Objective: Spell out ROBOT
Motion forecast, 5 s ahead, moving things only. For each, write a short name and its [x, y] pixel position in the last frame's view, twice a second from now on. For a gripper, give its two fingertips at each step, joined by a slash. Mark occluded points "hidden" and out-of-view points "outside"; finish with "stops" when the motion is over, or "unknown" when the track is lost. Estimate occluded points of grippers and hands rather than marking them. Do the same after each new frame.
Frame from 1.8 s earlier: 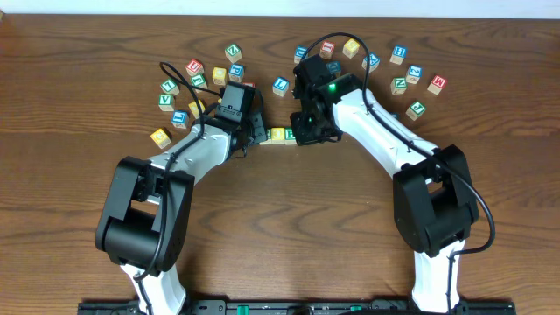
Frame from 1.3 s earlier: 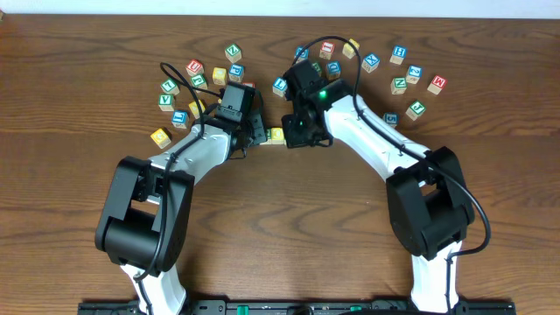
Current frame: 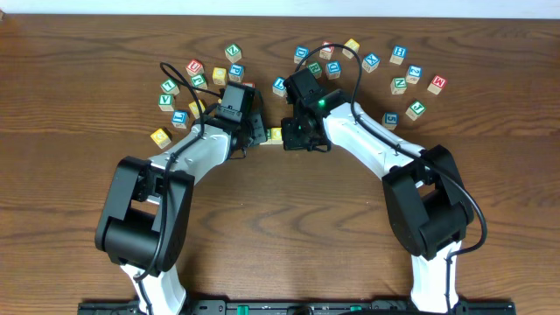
robot's right gripper: [293, 141]/[293, 141] [296, 139]/[296, 139] [302, 130]/[302, 130] [302, 132]/[302, 132] [300, 136]/[300, 136] [299, 136]/[299, 136] [301, 137]/[301, 137] [341, 113]/[341, 113] [348, 118]/[348, 118] [339, 123]/[339, 123] [337, 126]/[337, 126]

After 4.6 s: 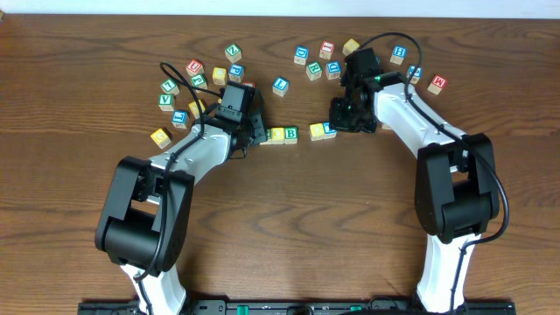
yellow O block: [317, 132] [309, 133] [304, 133] stops
blue T block: [329, 130] [322, 131] [317, 132] stops
robot's right gripper: [338, 125]/[338, 125] [335, 126]/[335, 126] [326, 128]/[326, 128] [324, 111]/[324, 111] [302, 113]/[302, 113] [302, 116]/[302, 116] [303, 118]/[303, 118] [303, 119]/[303, 119] [303, 120]/[303, 120] [299, 123]/[299, 123] [305, 111]/[306, 111]

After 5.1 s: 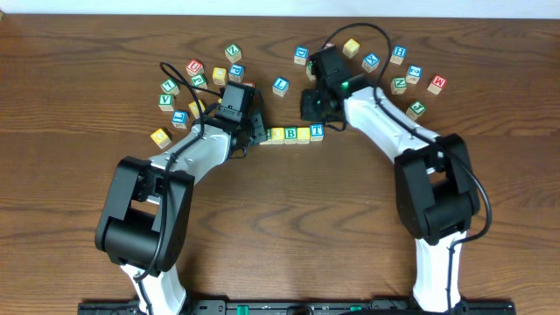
robot's right gripper: [311, 110]/[311, 110] [311, 114]/[311, 114] [314, 117]/[314, 117] [313, 119]/[313, 119] [313, 121]/[313, 121] [312, 120]/[314, 120] [331, 115]/[333, 115] [332, 129]/[332, 129] [326, 131]/[327, 131] stops

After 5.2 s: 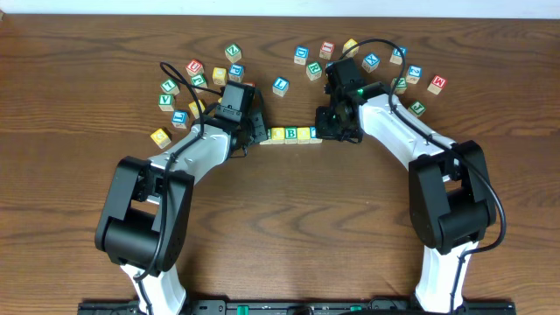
robot's left gripper: [261, 119]/[262, 119] [261, 119]/[262, 119] [261, 119]/[262, 119] [264, 117]/[265, 117] [264, 117]/[265, 117] [266, 118]/[267, 118] [266, 119]/[267, 119] [261, 121]/[262, 121] [224, 114]/[225, 114] [152, 109]/[176, 100] [137, 128]/[178, 110]
robot's right gripper: [325, 132]/[325, 132] [325, 132]/[325, 132] [325, 132]/[325, 132] [326, 132]/[326, 132] [327, 131]/[327, 131] [329, 130]/[329, 130] [331, 130]/[331, 130] [336, 130]/[336, 130] [358, 126]/[358, 126] [378, 99]/[390, 101] [384, 92]/[433, 95]

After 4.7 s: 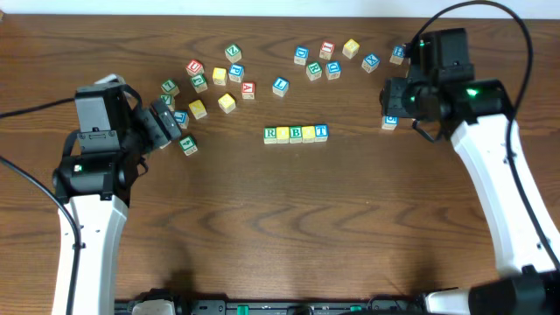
robot's left gripper: [135, 125]/[177, 107] [137, 129]/[178, 110] [137, 129]/[178, 110] [137, 129]/[178, 110] [137, 129]/[178, 110] [137, 129]/[178, 110] [137, 129]/[178, 110] [137, 129]/[178, 110] [137, 129]/[178, 110] [137, 129]/[178, 110] [123, 129]/[171, 118]
robot's right gripper: [383, 96]/[411, 98] [388, 96]/[438, 99] [388, 96]/[438, 99] [388, 91]/[437, 97] [416, 88]/[467, 95] [411, 154]/[456, 156] [402, 174]/[444, 176] [399, 178]/[440, 181] stops

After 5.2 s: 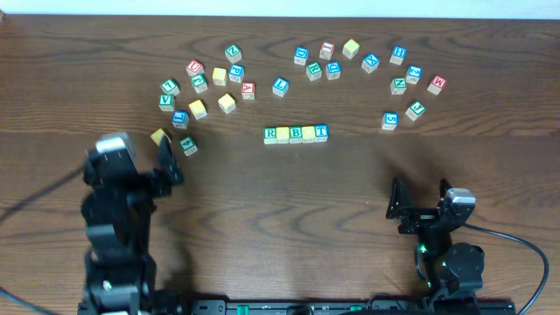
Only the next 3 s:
robot's left gripper: [125, 146]/[175, 140] [138, 175]/[187, 174] stops

